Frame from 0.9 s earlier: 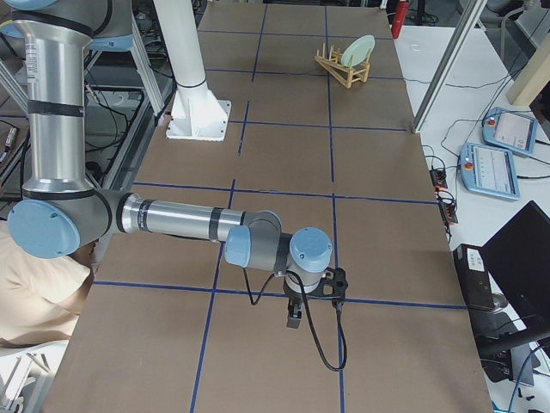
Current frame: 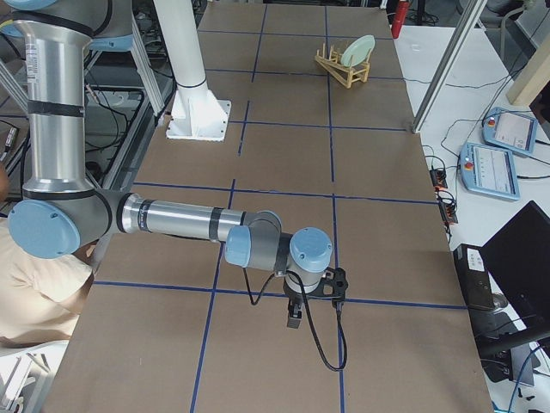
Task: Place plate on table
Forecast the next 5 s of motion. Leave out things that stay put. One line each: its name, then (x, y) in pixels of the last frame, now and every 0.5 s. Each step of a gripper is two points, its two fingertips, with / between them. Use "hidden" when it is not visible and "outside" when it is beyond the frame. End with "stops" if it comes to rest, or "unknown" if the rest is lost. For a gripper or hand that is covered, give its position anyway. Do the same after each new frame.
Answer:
pale green plate: (358, 51) (358, 51) (358, 51) (358, 51) (358, 51) (358, 51) (361, 44) (366, 33) (350, 45) (326, 67) (302, 89)
right gripper: outside outside outside outside (368, 24)/(379, 13) (364, 35)/(377, 27) (367, 31)/(377, 26) (374, 17)/(378, 15) (360, 32)/(363, 32) (338, 58)/(341, 61) (315, 85)/(318, 89)

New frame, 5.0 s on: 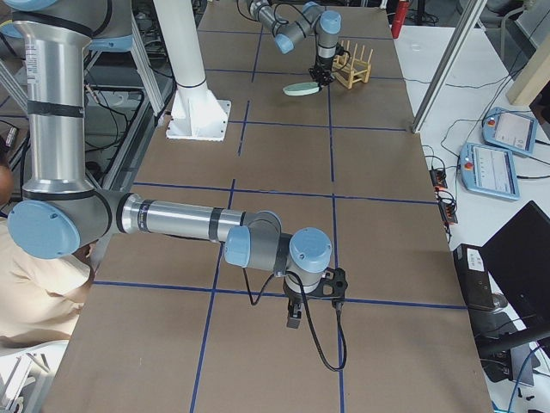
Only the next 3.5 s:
pale green plate: (302, 89) (296, 90) (290, 91) stops
right gripper: (315, 85)/(318, 89) (309, 86)/(313, 91) (303, 88)/(308, 93) (326, 52)/(330, 54) (349, 19)/(352, 17) outside outside outside

